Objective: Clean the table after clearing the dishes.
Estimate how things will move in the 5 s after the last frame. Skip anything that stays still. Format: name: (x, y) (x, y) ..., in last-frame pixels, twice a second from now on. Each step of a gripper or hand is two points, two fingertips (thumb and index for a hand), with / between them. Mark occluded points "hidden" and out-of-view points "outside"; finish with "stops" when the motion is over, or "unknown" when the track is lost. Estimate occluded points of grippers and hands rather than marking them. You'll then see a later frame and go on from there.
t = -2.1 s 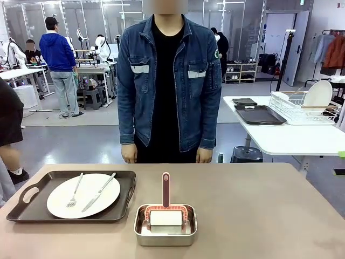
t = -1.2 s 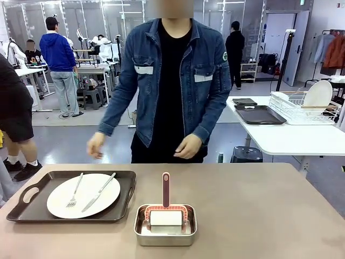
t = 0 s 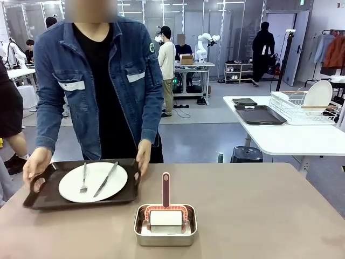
dark serving tray: (85, 183) (154, 147) (211, 119) (241, 110) (257, 113) stops
white plate: (93, 182) (156, 144) (214, 116) (238, 106) hidden hidden (258, 112) stops
metal fork: (84, 178) (150, 145) (212, 118) hidden hidden hidden (259, 113) (256, 110) (251, 106) (254, 94) (255, 86)
metal table knife: (106, 179) (162, 141) (215, 114) hidden hidden hidden (257, 111) stops
dark dishcloth: (244, 101) (244, 101) (244, 101) (244, 101) hidden hidden hidden hidden hidden hidden (258, 85)
hand on the left: (32, 176)/(29, 186) (119, 146)/(118, 158) (213, 117)/(216, 129) (250, 106)/(253, 116) (264, 110)/(266, 118) (263, 111)/(263, 117) (261, 112)/(259, 116) (260, 110)/(257, 113) (260, 106)/(256, 109) (259, 95)/(255, 100) (256, 87)/(253, 93)
hand on the right: (138, 160)/(140, 176) (176, 127)/(182, 135) (212, 96)/(212, 105) (228, 90)/(227, 97) outside outside outside outside outside outside (254, 81)/(257, 85)
robot's left gripper: outside outside outside (50, 154)/(47, 161) (112, 157)/(107, 158) (135, 164)/(131, 157) (135, 176)/(134, 164) (135, 175)/(134, 163) (133, 167)/(136, 152) (149, 164)/(154, 151) (158, 174)/(159, 163)

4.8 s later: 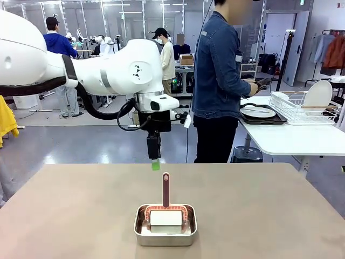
metal fork: (257, 86) (254, 86) (251, 86) (255, 92) (261, 100) (265, 105) hidden hidden hidden hidden hidden
metal table knife: (257, 111) (257, 111) (257, 111) (257, 111) (257, 111) (257, 111) (256, 102) (257, 90) (255, 90) (253, 90) (259, 95)
pink lint roller: (166, 206) (166, 206) (166, 206) (166, 206) (166, 206) (166, 206) (166, 203) (157, 196) (136, 190) (114, 184) (116, 185)
hand on the left: (257, 87)/(254, 93) (253, 86)/(251, 93) (250, 85)/(248, 92) (254, 91)/(252, 97) (260, 98)/(258, 103) (261, 105)/(257, 109) (258, 101)/(255, 105) (260, 89)/(258, 94) (257, 89)/(254, 94) (253, 89)/(251, 94) (264, 88)/(262, 94)
robot's left gripper: (156, 169)/(159, 157) (163, 179)/(163, 168) (166, 188)/(167, 177) (166, 194)/(167, 183) (167, 198)/(167, 191) (167, 197)/(167, 192) (166, 196)/(166, 193) (158, 168)/(158, 166) (121, 152)/(118, 153) (106, 174)/(102, 176) (106, 176)/(102, 178)

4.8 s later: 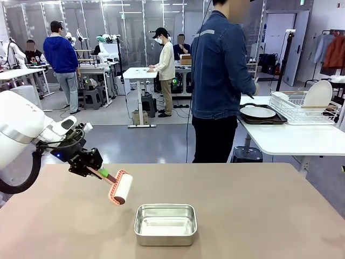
white plate: (258, 112) (258, 112) (256, 111) (254, 109) (252, 107) (254, 104) (258, 101) (258, 99) (268, 99) (274, 96) (299, 96)
metal table knife: (251, 95) (272, 96) hidden hidden hidden hidden hidden hidden hidden hidden hidden
pink lint roller: (115, 184) (117, 186) (105, 189) (83, 192) (61, 195) (36, 191) (11, 183) (2, 171) (3, 172) (15, 163) (91, 166)
dark dishcloth: hidden (237, 92) (241, 94) (246, 97) (252, 100) (257, 100) (262, 99) (263, 94) (257, 93) (263, 96) (248, 95)
hand on the left: (258, 88)/(256, 94) (275, 88)/(272, 94) (276, 92)/(274, 97) (268, 98)/(265, 103) (259, 103)/(257, 109) (257, 103)/(255, 109) (259, 99)/(258, 104) (256, 98)/(253, 103) (262, 98)/(264, 103) (266, 94)/(266, 99) (300, 84)/(298, 91)
robot's left gripper: (106, 175)/(102, 177) (106, 177)/(103, 179) (111, 187)/(108, 190) (100, 190)/(97, 194) (60, 190)/(57, 193) (24, 189)/(20, 192) outside outside outside (2, 153)/outside (84, 138)/(83, 137)

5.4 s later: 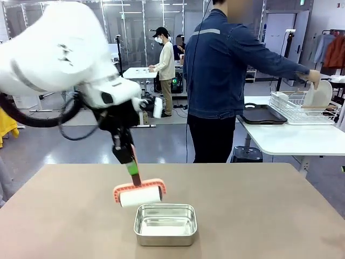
pink lint roller: (138, 185) (158, 192) (163, 197) (163, 206) stops
hand on the left: (318, 79)/(316, 88) (318, 82)/(322, 87) (276, 103)/(271, 111) (238, 126)/(233, 131) (228, 133)/(223, 138) (230, 132)/(225, 136) (221, 134)/(216, 139) (158, 153)/(155, 157) (145, 153)/(143, 157) (142, 155)/(140, 159) (139, 158)/(136, 162)
hand on the right: outside outside outside (239, 99)/(246, 99) outside outside (223, 123)/(223, 128) (211, 137)/(214, 142) (206, 150)/(207, 155) (205, 157)/(207, 161) (205, 161)/(208, 165)
robot's left gripper: (132, 169)/(132, 165) (156, 181)/(158, 176) (163, 186)/(163, 182) (166, 198)/(166, 194) (163, 203)/(163, 189) (161, 198)/(160, 182) (161, 199)/(161, 182) (161, 191)/(160, 176) (93, 139)/(92, 143) (21, 146)/(19, 163) outside

